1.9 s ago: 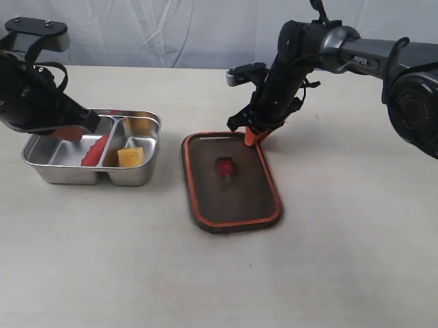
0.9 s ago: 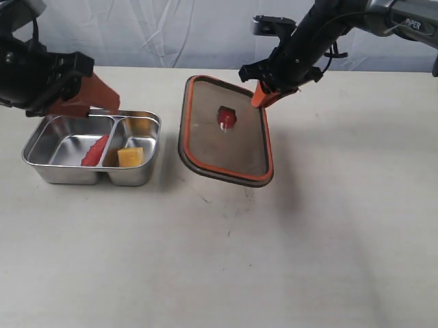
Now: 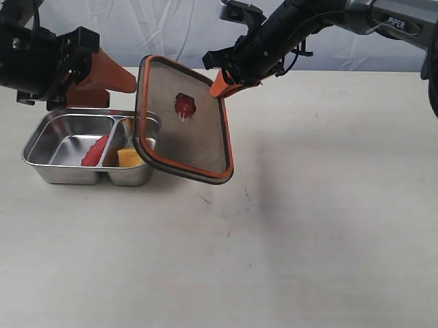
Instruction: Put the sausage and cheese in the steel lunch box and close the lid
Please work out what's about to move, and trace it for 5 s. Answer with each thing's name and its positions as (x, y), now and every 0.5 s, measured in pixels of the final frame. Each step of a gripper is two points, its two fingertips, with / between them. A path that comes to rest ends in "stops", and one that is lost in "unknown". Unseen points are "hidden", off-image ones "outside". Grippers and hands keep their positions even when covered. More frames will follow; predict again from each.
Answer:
dark transparent lid with orange seal: (183, 120) (181, 107) (164, 98) (151, 100) (139, 101) (87, 66) (76, 68) (76, 77) (89, 87) (98, 115) (100, 123)
robot's left gripper: (112, 99)/(137, 84) (130, 98)/(152, 80) (132, 97)/(153, 80) (129, 98)/(135, 95) (123, 101)/(130, 99) (72, 53)/(80, 57) (56, 49)/(60, 59) (62, 61)/(64, 72) (77, 79)/(80, 90) (83, 108)/(85, 118) (92, 141)/(95, 151)
robot's right gripper: (213, 94)/(220, 94) (210, 78)/(217, 79) (196, 71)/(203, 72) (192, 69)/(198, 70) (186, 70)/(203, 73) (241, 25)/(257, 29) (243, 28)/(260, 31) (253, 38)/(270, 39) (255, 39)/(272, 39) (255, 42)/(271, 42) (255, 46)/(271, 46)

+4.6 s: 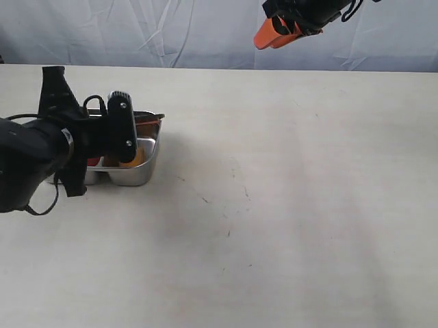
dark transparent lid with orange seal: (99, 122) (100, 124) (101, 126) (101, 126) (101, 126) (100, 126) (96, 126) (89, 127) (84, 128) (85, 130) (86, 134)
steel lunch box: (93, 146) (94, 145) (95, 143) (95, 143) (95, 143) (94, 144) (91, 144) (85, 149) (79, 154) stops
robot's left gripper: (87, 117)/(89, 128) (92, 145)/(96, 155) (93, 154)/(97, 165) (92, 154)/(96, 165) (92, 155)/(96, 166) (92, 155)/(96, 166) (91, 155)/(95, 166) (81, 153)/(86, 164) (69, 145)/(76, 157) outside outside
robot's right gripper: (255, 44)/(271, 44) (255, 46)/(271, 46) (255, 50)/(271, 50) (237, 71)/(253, 80) (178, 92)/(192, 115) (152, 109)/(168, 131) (135, 117)/(151, 137) (135, 118)/(145, 130) (128, 112)/(137, 124) (135, 111)/(140, 119) (139, 124)/(145, 131)

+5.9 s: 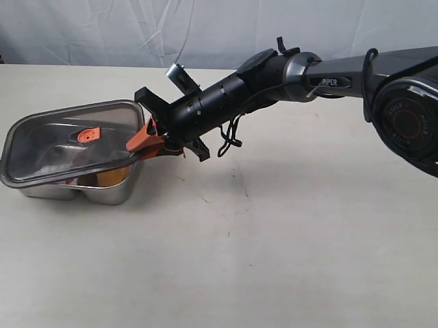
dark transparent lid with orange seal: (74, 143) (76, 148) (77, 150) (77, 150) (77, 150) (77, 150) (77, 150) (77, 150) (77, 150) (91, 150) (101, 149)
steel lunch box: (75, 160) (75, 160) (75, 160) (75, 160) (75, 160) (75, 160) (75, 160) (75, 160) (75, 160) (89, 159) (99, 158)
robot's left gripper: outside outside outside outside outside outside outside outside outside (17, 151)/(18, 151) (27, 155)/(27, 155)
robot's right gripper: (126, 151)/(134, 158) (125, 161)/(142, 172) (120, 162)/(144, 179) (158, 147)/(168, 153) (169, 147)/(169, 147) (169, 145)/(169, 145) (170, 149)/(170, 149) (170, 149)/(170, 149) (171, 147)/(171, 147) (171, 147)/(171, 147) (183, 153)/(183, 153)

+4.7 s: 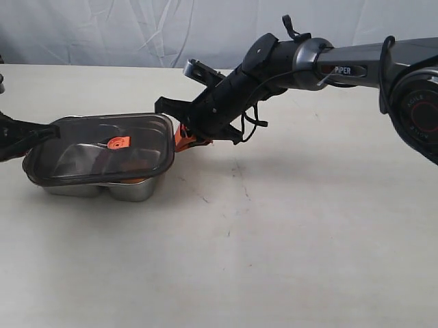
robot's left gripper: (31, 148)/(31, 148) (24, 149)/(24, 149) outside outside outside outside (17, 186)/(18, 186) (24, 183)/(24, 183) (22, 178)/(23, 178) (20, 175)/(21, 175) (19, 183)/(19, 183)
robot's right gripper: (171, 147)/(171, 147) (189, 147)/(189, 147) (184, 149)/(184, 149) (178, 159)/(178, 159) (168, 169)/(168, 169) (166, 172)/(166, 172) (166, 171)/(166, 171) (165, 170)/(165, 170) (163, 161)/(163, 161) (162, 161)/(162, 161) (157, 167)/(157, 167)

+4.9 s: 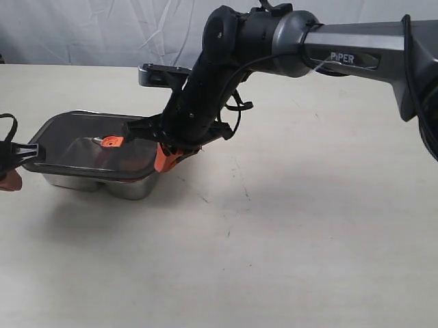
dark transparent lid with orange seal: (96, 145) (96, 135) (96, 138) (97, 141) (97, 142) (97, 142) (98, 141) (99, 140) stops
robot's left gripper: (19, 185)/(19, 185) (19, 151)/(19, 151) (17, 168)/(18, 168) (20, 120)/(21, 120) (36, 128)/(36, 128) outside (19, 167)/(20, 167) (29, 165)/(29, 165) (20, 134)/(21, 134) (49, 138)/(49, 138) (55, 142)/(55, 142)
robot's right gripper: (157, 168)/(157, 168) (170, 165)/(170, 165) (166, 164)/(166, 164) (154, 134)/(154, 134) (149, 143)/(149, 143) (150, 143)/(150, 143) (150, 143)/(150, 143) (150, 142)/(150, 142) (151, 143)/(151, 143) (154, 152)/(154, 152) (154, 151)/(154, 151)

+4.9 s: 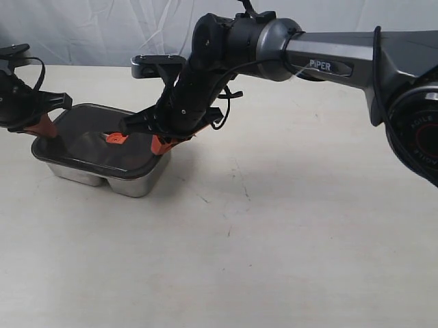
robot's left gripper: (54, 141)/(55, 141) (57, 143)/(57, 143) (57, 143)/(58, 143) (52, 134)/(53, 134) outside outside outside stops
robot's right gripper: (154, 151)/(154, 151) (156, 156)/(156, 156) (158, 161)/(158, 161) (162, 149)/(162, 149) (226, 51)/(226, 51) (299, 73)/(299, 73) (325, 105)/(325, 105) (427, 20)/(427, 20) outside outside outside

